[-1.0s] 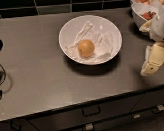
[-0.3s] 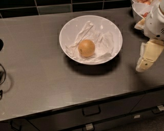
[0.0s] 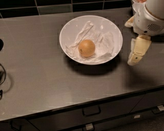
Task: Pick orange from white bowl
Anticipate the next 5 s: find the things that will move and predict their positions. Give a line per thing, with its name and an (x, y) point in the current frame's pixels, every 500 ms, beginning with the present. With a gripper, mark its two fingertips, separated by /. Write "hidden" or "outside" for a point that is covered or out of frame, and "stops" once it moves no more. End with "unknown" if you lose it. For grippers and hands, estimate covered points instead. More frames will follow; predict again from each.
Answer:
robot gripper: (130, 64)/(126, 25) (124, 59)/(118, 24) (115, 55)/(107, 21) (107, 51)/(98, 20) (104, 51)/(93, 23) (101, 52)/(91, 26) (101, 55)/(91, 29) (102, 55)/(91, 28) (100, 55)/(90, 29) (97, 55)/(87, 31) (93, 56)/(83, 32)

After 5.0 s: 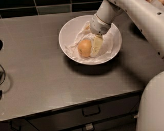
robot gripper: (93, 56)/(83, 32) (90, 56)/(80, 33) (88, 58)/(79, 36) (89, 60)/(81, 37) (89, 60)/(81, 38) (88, 60)/(80, 38) (87, 59)/(80, 39) (87, 59)/(81, 40) (86, 58)/(82, 41) (86, 58)/(82, 41) (87, 57)/(83, 40)

